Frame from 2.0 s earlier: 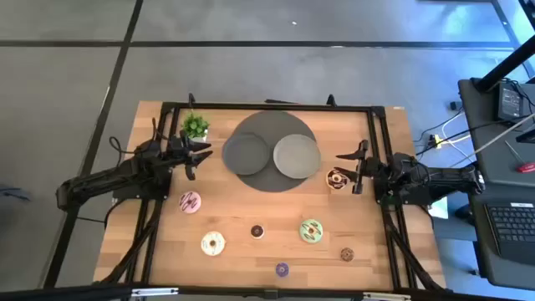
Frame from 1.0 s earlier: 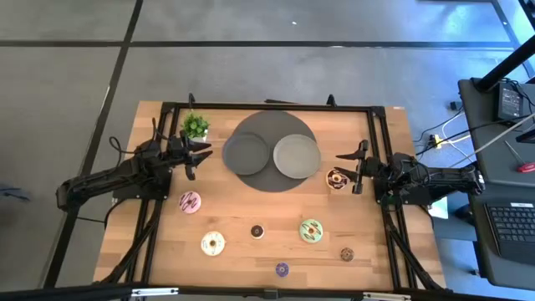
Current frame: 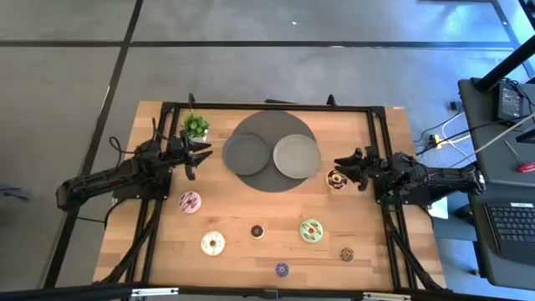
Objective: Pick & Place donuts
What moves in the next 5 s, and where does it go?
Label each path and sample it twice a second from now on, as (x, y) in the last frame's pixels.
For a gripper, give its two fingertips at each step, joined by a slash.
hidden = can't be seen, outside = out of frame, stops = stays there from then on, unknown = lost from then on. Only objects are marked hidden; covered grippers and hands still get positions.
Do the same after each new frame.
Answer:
chocolate drizzled donut: (337, 179) (337, 179) (337, 179) (337, 179) (337, 179) (337, 178) (335, 174) (315, 153) (299, 144) (296, 147) (296, 147)
robot's right gripper: (335, 167)/(334, 161) (340, 158)/(339, 149) (332, 145)/(338, 136) (328, 171)/(341, 167) (334, 178)/(348, 173) (338, 179)/(347, 175) (343, 177)/(346, 175) (313, 150)/(314, 149) (303, 141)/(305, 140) (300, 146)/(302, 145) (298, 146)/(303, 143)

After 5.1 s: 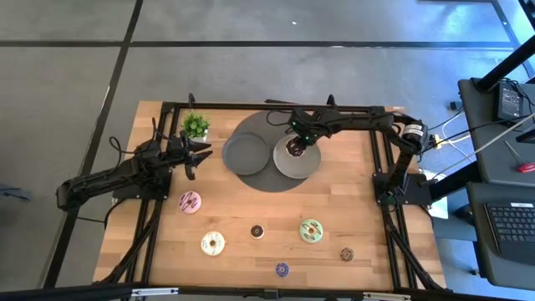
green frosted donut: (311, 231) (311, 231) (311, 231) (311, 231) (312, 231) (313, 207) (309, 178) (307, 162) stops
robot's right gripper: (298, 146)/(303, 142) (294, 161)/(298, 155) (309, 212)/(309, 203) (311, 230)/(310, 221) (311, 227)/(311, 222) (311, 198)/(311, 196) (308, 150)/(309, 148) (310, 158)/(311, 156) stops

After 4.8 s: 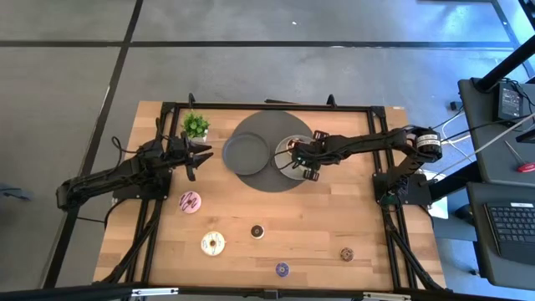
robot's left gripper: (212, 148)/(213, 154) (212, 148)/(213, 154) (212, 148)/(213, 154) (212, 148)/(213, 153) (212, 148)/(213, 153) (206, 153)/(205, 160) (207, 166)/(206, 173) (204, 191)/(205, 197) (194, 192)/(197, 198) (197, 196)/(202, 200) (185, 194)/(190, 198)
robot's right gripper: (310, 159)/(312, 153) (301, 171)/(302, 164) (294, 165)/(297, 160) (301, 162)/(305, 158) (303, 164)/(307, 160) (295, 151)/(299, 146) (295, 160)/(298, 154) (294, 168)/(294, 161) (302, 169)/(302, 162) stops

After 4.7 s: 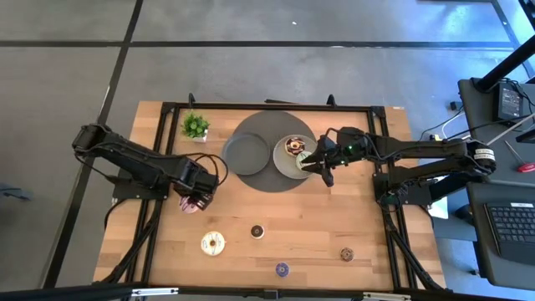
pink frosted donut: (190, 201) (190, 202) (190, 202) (190, 202) (226, 186) (263, 170) (285, 163) stops
robot's left gripper: (188, 195)/(193, 199) (184, 195)/(189, 199) (183, 196)/(188, 200) (188, 198)/(189, 199) (202, 192)/(202, 192) (263, 169)/(263, 169) (282, 157)/(282, 157) stops
robot's right gripper: (301, 169)/(302, 162) (301, 169)/(302, 162) (301, 169)/(302, 162) (301, 169)/(302, 162) (302, 174)/(301, 167) (300, 175)/(299, 166) (314, 168)/(315, 160) stops

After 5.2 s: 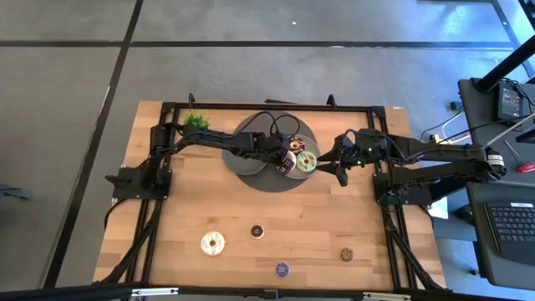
small brown and white donut: (257, 232) (257, 232) (257, 232) (257, 232) (257, 232) (258, 232) (257, 230) (253, 210) (246, 155) stops
robot's left gripper: (283, 156)/(284, 157) (282, 157)/(286, 160) (279, 160)/(283, 163) (273, 172)/(275, 177) (262, 216)/(261, 221) (258, 225)/(258, 230) (259, 226)/(259, 230) (252, 209)/(252, 209) (244, 144)/(245, 145) (244, 146)/(245, 146) (243, 150)/(244, 151)

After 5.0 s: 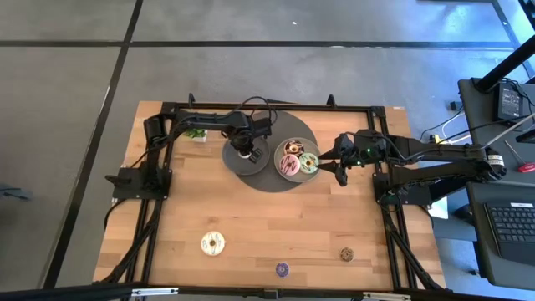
robot's left gripper: (243, 150)/(244, 151) (241, 147)/(242, 148) (240, 146)/(244, 149) (236, 143)/(242, 148) (270, 167)/(272, 175) (283, 208)/(280, 217) (287, 232)/(283, 241) (288, 250)/(283, 259) (286, 264)/(282, 273) (286, 263)/(282, 272) (286, 261)/(284, 268)

